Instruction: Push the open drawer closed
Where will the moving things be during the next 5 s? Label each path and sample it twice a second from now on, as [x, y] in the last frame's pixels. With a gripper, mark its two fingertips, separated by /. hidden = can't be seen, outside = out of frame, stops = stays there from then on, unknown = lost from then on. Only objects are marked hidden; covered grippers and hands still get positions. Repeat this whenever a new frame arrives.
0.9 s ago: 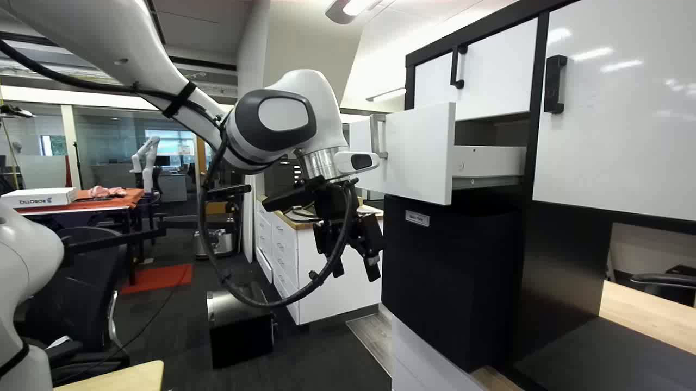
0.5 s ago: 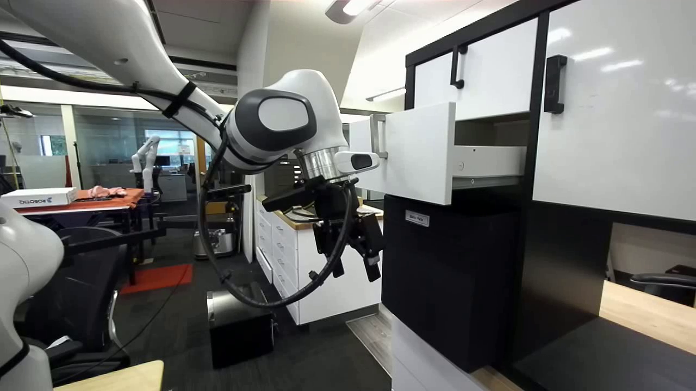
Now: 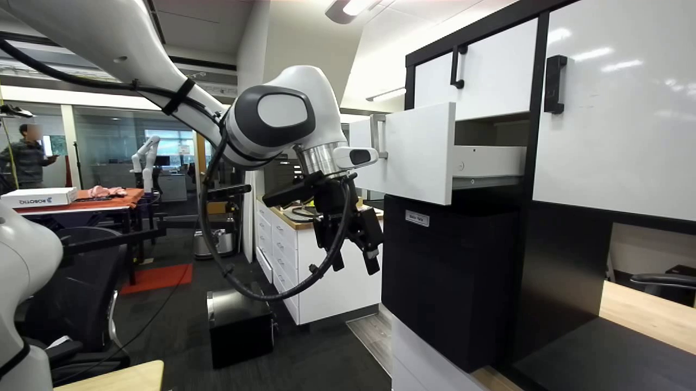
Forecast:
white drawer with metal handle: [428, 154] [428, 154] [428, 154] [428, 154] [428, 154] [428, 154] [429, 154] [430, 154] [434, 154] [446, 154] [458, 154]
gripper: [373, 271]/[341, 269] [376, 226]/[347, 228] [376, 182]/[350, 188] [374, 156]/[352, 163] [367, 144]/[351, 149] [378, 137]/[362, 142] [385, 145]/[371, 148] [383, 148]/[378, 149] [387, 149]/[383, 150] [405, 148]/[401, 149] [424, 149]/[420, 150]

